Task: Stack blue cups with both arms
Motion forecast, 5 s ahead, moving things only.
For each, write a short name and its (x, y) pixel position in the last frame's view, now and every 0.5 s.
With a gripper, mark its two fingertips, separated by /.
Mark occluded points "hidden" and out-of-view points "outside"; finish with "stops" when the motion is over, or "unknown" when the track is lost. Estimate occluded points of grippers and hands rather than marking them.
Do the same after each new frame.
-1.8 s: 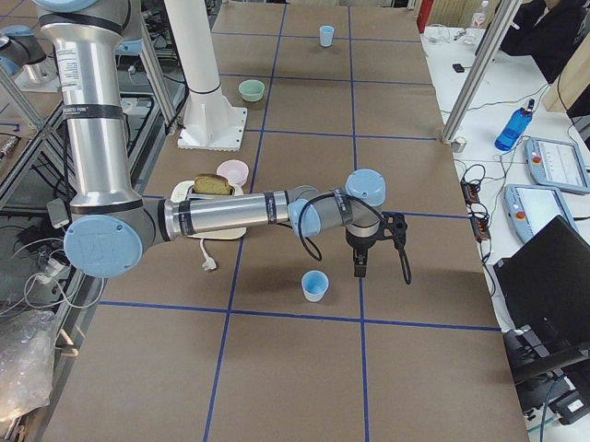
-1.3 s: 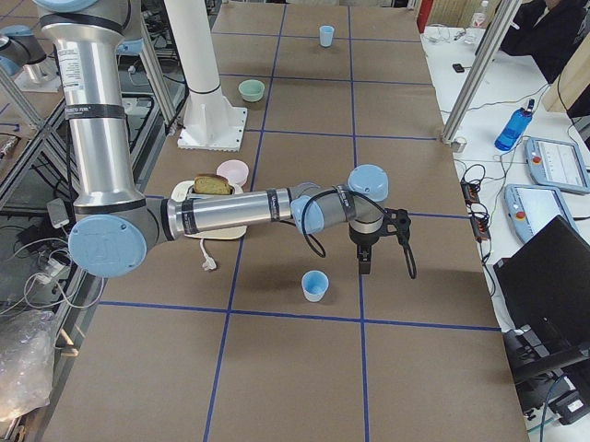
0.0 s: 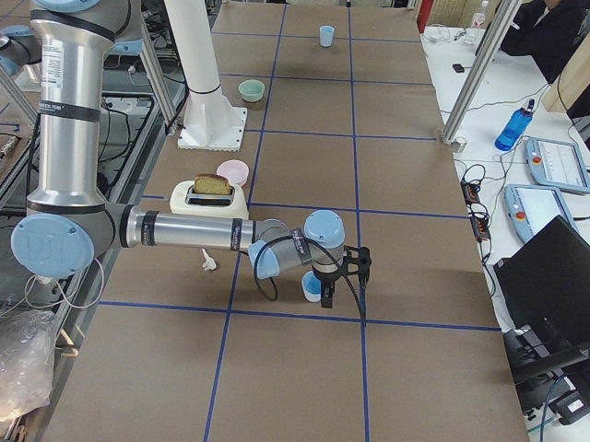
robot's left gripper: (347, 1)/(348, 7) (349, 6)/(349, 13) (344, 7)/(343, 14) (337, 14)/(336, 21) (335, 17)/(334, 24) (333, 19)/(331, 25) (332, 21)/(330, 27) (330, 22)/(328, 28) (329, 24)/(327, 30) (328, 28)/(327, 32) (329, 31)/(329, 31)

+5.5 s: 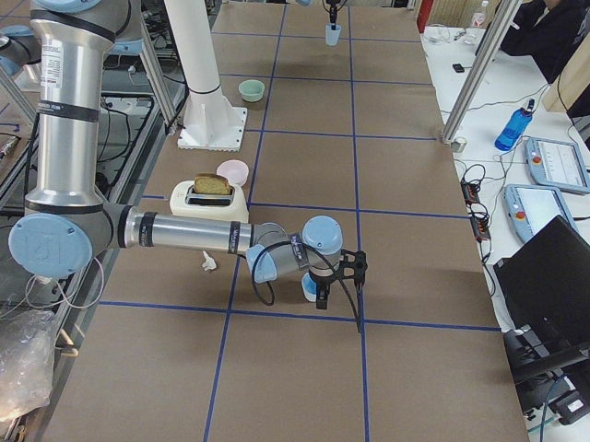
light blue cup: (314, 286) (314, 286) (314, 286) hidden hidden hidden hidden (330, 274) (360, 236) (378, 202) (392, 175)
light blue cup: (333, 35) (338, 37) (342, 40) (342, 48) (341, 56) (340, 60) (339, 63) (338, 67) (330, 88) (322, 105) (316, 119)
robot's left gripper: (333, 30)/(333, 30) (339, 27)/(339, 28) (342, 35)/(342, 35) (341, 48)/(341, 48) (340, 53)/(340, 53) (339, 56)/(339, 56) (338, 56)/(339, 57) (336, 63)/(337, 63) (329, 84)/(329, 84) (319, 106)/(319, 106) (313, 114)/(313, 114)
robot's right gripper: (325, 272)/(323, 302) (321, 277)/(319, 306) (319, 278)/(316, 306) (316, 280)/(314, 308) (314, 286)/(312, 315) (314, 288)/(312, 314) (316, 296)/(316, 300) (331, 281)/(331, 281) (361, 243)/(360, 244) (384, 198)/(384, 199) (390, 182)/(390, 183)

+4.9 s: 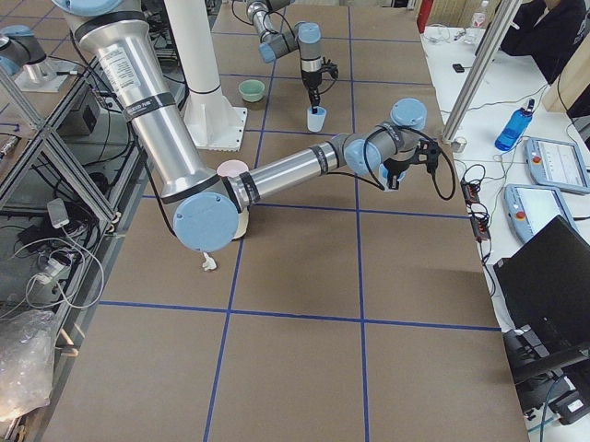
light blue cup: (392, 175) (391, 177) (390, 178) (386, 172) (371, 143) (356, 114) (342, 109) (329, 105) (317, 102) (313, 104) (312, 106)
robot's left gripper: (314, 113)/(314, 113) (311, 116)/(311, 116) (310, 116)/(311, 118) (309, 114)/(311, 119) (327, 79)/(329, 85) (352, 30)/(353, 34) (359, 6)/(358, 12) stops
robot's right gripper: (390, 184)/(390, 184) (391, 182)/(391, 183) (390, 183)/(390, 184) (388, 182)/(388, 182) (382, 151)/(382, 152) (355, 119)/(355, 119) (332, 106)/(332, 106) (319, 104)/(319, 105) (315, 105)/(315, 106) (311, 107)/(311, 107) (310, 109)/(310, 110)

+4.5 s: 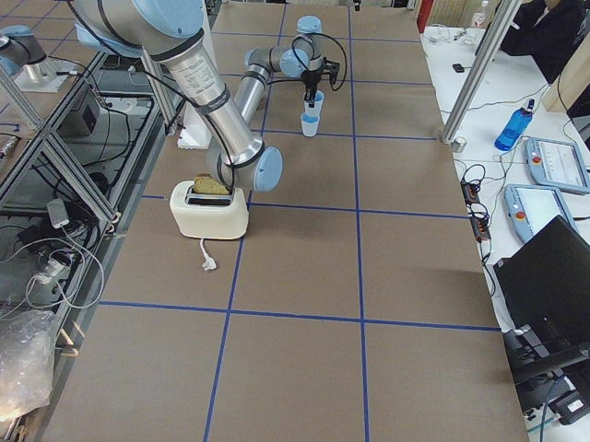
light blue cup: (313, 104) (312, 106) (311, 108) (311, 108) (311, 111) (310, 116) (310, 122) stops
robot's left gripper: (359, 4)/(357, 11) (359, 4)/(357, 11) (358, 4)/(357, 11) (358, 5)/(357, 11) (358, 5)/(357, 12) (359, 5)/(358, 12) (359, 5)/(358, 12) (358, 5)/(357, 12) (355, 2)/(352, 10) outside/(349, 4) outside/(345, 2)
robot's right gripper: (312, 107)/(311, 107) (310, 109)/(310, 110) (308, 110)/(308, 111) (307, 111)/(307, 111) (309, 111)/(309, 111) (309, 110)/(309, 111) (310, 109)/(308, 115) (323, 99)/(320, 114) (361, 118)/(361, 137) (370, 186)/(374, 211) (359, 232)/(365, 262)

